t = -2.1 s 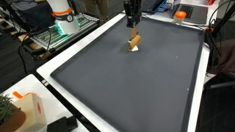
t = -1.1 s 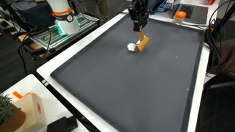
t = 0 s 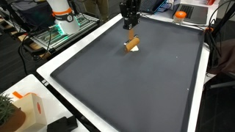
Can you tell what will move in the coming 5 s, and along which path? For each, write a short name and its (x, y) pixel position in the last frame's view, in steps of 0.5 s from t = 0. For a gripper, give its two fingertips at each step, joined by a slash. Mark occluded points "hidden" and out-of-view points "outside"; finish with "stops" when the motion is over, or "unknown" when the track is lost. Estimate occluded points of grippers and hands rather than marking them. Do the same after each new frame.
wooden roller: (132, 40) (127, 40) (123, 40) (128, 23) (132, 19) (136, 26) (139, 27) (140, 25) (136, 31) (134, 35) (134, 37)
gripper: (129, 25)/(133, 22) (125, 25)/(130, 23) (121, 27)/(126, 24) (124, 0)/outside outside (129, 8)/(135, 5) (126, 5)/(134, 2) (126, 7)/(133, 4) (127, 14)/(132, 11) (124, 20)/(130, 18) (124, 22)/(130, 20)

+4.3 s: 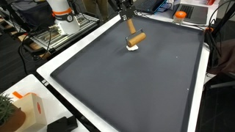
wooden roller: (134, 35) (134, 36) (134, 38) (134, 38) (135, 40) (136, 40) (138, 37) (135, 32) (134, 27) (137, 26) (136, 27)
gripper: (125, 19)/(131, 16) (124, 22)/(130, 20) (124, 22)/(130, 20) (124, 23)/(130, 20) (126, 24)/(131, 21) (129, 25)/(134, 23) (132, 20)/(137, 18) (129, 12)/(135, 10) (127, 5)/(133, 4) (131, 6)/(137, 3) (131, 6)/(137, 4)

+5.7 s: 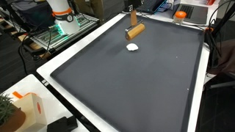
wooden roller: (135, 27) (138, 26) (140, 31) (141, 35) (139, 37) (140, 38) (144, 41) (143, 44) (143, 45) stops
gripper: (129, 7)/(136, 4) (134, 6)/(140, 2) (137, 13)/(144, 9) (142, 17)/(148, 13) (137, 20)/(144, 17) (142, 21)/(149, 18) (146, 25)/(154, 21) (147, 29)/(154, 26) (146, 30)/(154, 27) (144, 34)/(151, 30) (146, 33)/(153, 29)

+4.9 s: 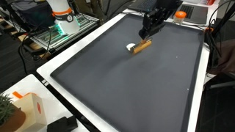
wooden roller: (142, 45) (141, 47) (140, 50) (140, 52) (142, 54) (141, 55) (143, 52) (148, 47) (153, 42) (150, 37) (140, 30)
gripper: (146, 33)/(153, 29) (145, 36)/(152, 32) (143, 39)/(149, 35) (145, 42)/(152, 38) (147, 45)/(154, 40) (147, 46)/(153, 41) (145, 44)/(151, 40) (144, 42)/(151, 39) (156, 31)/(164, 27) (156, 18)/(166, 15) (144, 11)/(155, 10)

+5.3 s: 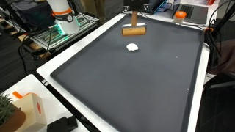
wooden roller: (134, 27) (116, 16) (124, 21) (130, 29) (132, 32) (134, 36) (134, 39) (133, 42) (131, 47) (134, 41) (133, 40)
gripper: (130, 7)/(140, 6) outside (118, 1)/outside (126, 13)/(135, 12) (128, 14)/(136, 14) (129, 20)/(138, 20) (131, 23)/(139, 24) (132, 24)/(140, 26) (129, 30)/(137, 32) (131, 23)/(140, 24) (130, 22)/(138, 22)

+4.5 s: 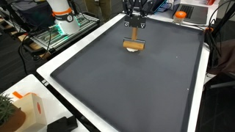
wooden roller: (134, 41) (133, 40) (134, 38) (136, 33) (135, 34) (133, 37) (132, 39) (132, 38) (132, 37) (130, 30) (127, 17)
gripper: (131, 24)/(139, 25) (131, 21)/(139, 22) (131, 21)/(139, 22) (132, 20)/(140, 21) (132, 13)/(141, 12) (129, 22)/(137, 23) (130, 23)/(138, 23) (131, 22)/(139, 23) (131, 22)/(139, 23) (130, 16)/(138, 16) outside

